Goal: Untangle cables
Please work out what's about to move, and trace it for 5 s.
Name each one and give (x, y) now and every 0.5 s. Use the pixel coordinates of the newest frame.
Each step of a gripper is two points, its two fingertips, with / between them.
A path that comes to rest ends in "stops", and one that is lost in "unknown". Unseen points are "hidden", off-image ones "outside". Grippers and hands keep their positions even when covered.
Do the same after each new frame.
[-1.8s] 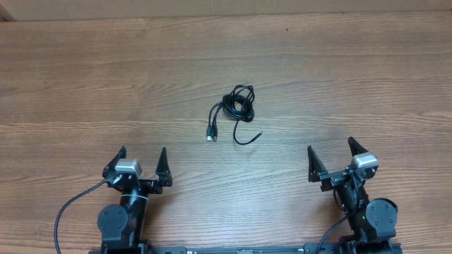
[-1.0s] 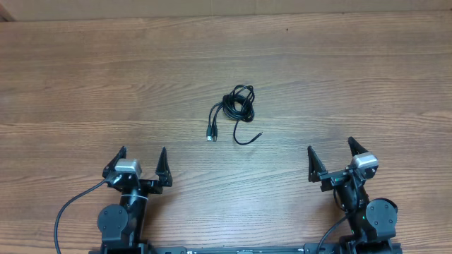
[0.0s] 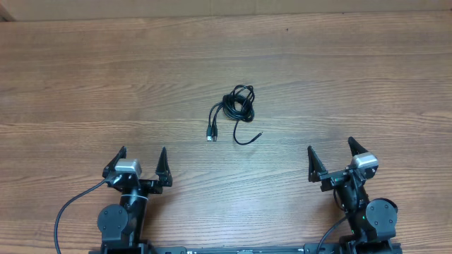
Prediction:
robot's left gripper: (127, 149)/(163, 149) (127, 149)/(163, 149) (127, 149)/(163, 149) (126, 149)/(163, 149) (127, 149)/(163, 149) (127, 149)/(163, 149) (127, 149)/(163, 149) (126, 149)/(163, 149) (108, 139)/(158, 150) (93, 160)/(155, 181) (137, 120)/(181, 158)
robot's right gripper: (311, 148)/(347, 139) (311, 148)/(347, 139) (311, 148)/(347, 139) (311, 148)/(347, 139) (311, 148)/(347, 139) (311, 148)/(347, 139) (311, 148)/(348, 139) (314, 147)/(351, 139) (325, 143)/(368, 131) (355, 191)/(417, 161) (364, 220)/(426, 179)

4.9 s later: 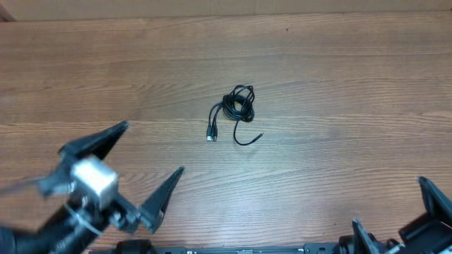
tangled black cable bundle: (235, 111) (235, 111) (235, 111) (235, 111) (235, 111) (235, 111) (235, 111) (235, 111) (235, 112) (231, 113) (230, 119)
robot's left gripper: (127, 123)/(177, 164) (158, 119)/(189, 135) (162, 113)/(190, 108) (184, 108)/(185, 108) (206, 114)/(207, 114) (214, 108)/(214, 108) (216, 104)/(217, 104) (219, 119)/(227, 117) (227, 114)/(240, 109) (221, 112)/(234, 107) (223, 117)/(224, 117)
robot's right gripper: (360, 217)/(422, 178) (345, 175)/(392, 137) (299, 141)/(325, 116) (287, 129)/(310, 116) (281, 116)/(300, 111) (287, 112)/(287, 112) (285, 114)/(286, 114) (285, 116)/(288, 117) (290, 124)/(295, 126) (281, 121)/(307, 131) (290, 118)/(297, 120)

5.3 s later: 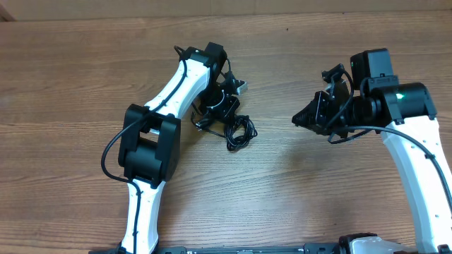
tangled black cable bundle: (232, 129) (226, 128) (222, 126) (218, 124) (216, 123) (216, 122) (216, 122) (218, 118) stops
robot's left gripper: (233, 124)/(233, 124) (228, 122)/(228, 122) (223, 119)/(223, 119) (218, 119)/(218, 119) (210, 120)/(217, 121) (215, 121)/(217, 121) (216, 121)/(217, 121) (218, 118)/(218, 118) (217, 117)/(217, 117) (215, 119)/(224, 115) (218, 118)/(218, 118)
robot's right gripper: (294, 122)/(294, 122) (259, 122)/(262, 124) (245, 125)/(251, 127) (235, 121)/(235, 121) (235, 121)/(235, 121) (227, 123)/(235, 125) (226, 127)/(236, 130) (219, 138)/(226, 140) (221, 130)/(224, 132) (226, 128)/(226, 128) (226, 130)/(226, 130)

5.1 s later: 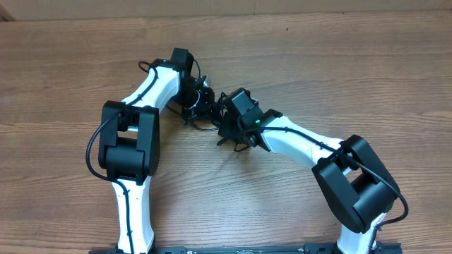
tangled black cable bundle: (217, 115) (213, 121) (215, 123) stops
robot's left gripper: (217, 118)/(217, 118) (206, 117)/(206, 117) (204, 116)/(204, 115) (183, 115)/(183, 115) (191, 116)/(198, 109) (196, 118)/(196, 117) (201, 127)/(212, 120) (204, 126)/(217, 116) (209, 125)/(218, 118) (211, 126)/(214, 123) (212, 126)/(213, 126)
robot's right gripper: (227, 132)/(227, 132) (233, 139)/(233, 139) (246, 129)/(246, 129) (244, 124)/(244, 124) (238, 122)/(238, 122) stops

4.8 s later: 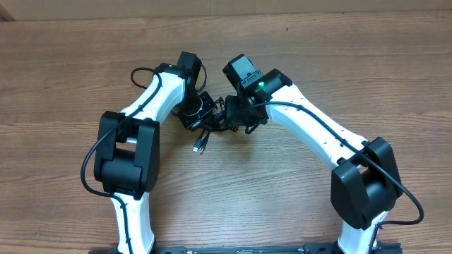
tangled black cable bundle: (216, 122) (217, 124) (217, 125) (219, 127) (213, 123) (197, 116) (213, 131) (217, 136) stops
robot's left gripper: (212, 126)/(213, 126) (212, 127)/(212, 127) (212, 128)/(212, 128) (211, 127)/(211, 127) (201, 116)/(201, 115) (176, 99)/(176, 99) (123, 110)/(123, 110) (143, 125)/(160, 107) (187, 138)/(204, 128) (201, 140)/(214, 134) (206, 140)/(217, 134)
robot's right gripper: (235, 120)/(236, 120) (233, 119)/(239, 120) (231, 127)/(246, 127) (239, 131)/(239, 131) (234, 132)/(234, 132) (225, 141)/(225, 141) (246, 151)/(246, 151) (243, 146)/(244, 146) stops

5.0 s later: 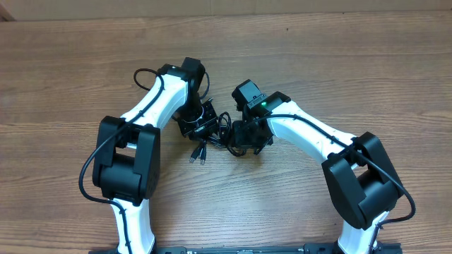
tangled black cable bundle: (217, 135) (213, 131) (210, 128) (215, 128) (215, 127) (210, 126) (206, 127) (202, 129) (199, 126) (200, 128) (202, 130)
robot's left gripper: (206, 140)/(217, 134) (211, 137)/(211, 137) (192, 117)/(192, 117) (131, 119)/(131, 119) (141, 145)/(143, 143) (161, 148)/(178, 135) (195, 148)/(214, 136) (199, 152)/(214, 142) (203, 143)/(203, 143) (183, 136)/(200, 127) (182, 141)/(200, 131)
robot's right gripper: (240, 145)/(241, 145) (239, 146)/(239, 146) (236, 149)/(236, 149) (259, 147)/(259, 147) (241, 135)/(241, 135) (233, 135)/(233, 135) (219, 144)/(219, 144) (221, 144)/(221, 144) (228, 143)/(228, 143) (231, 142)/(231, 142) (231, 141)/(231, 141)

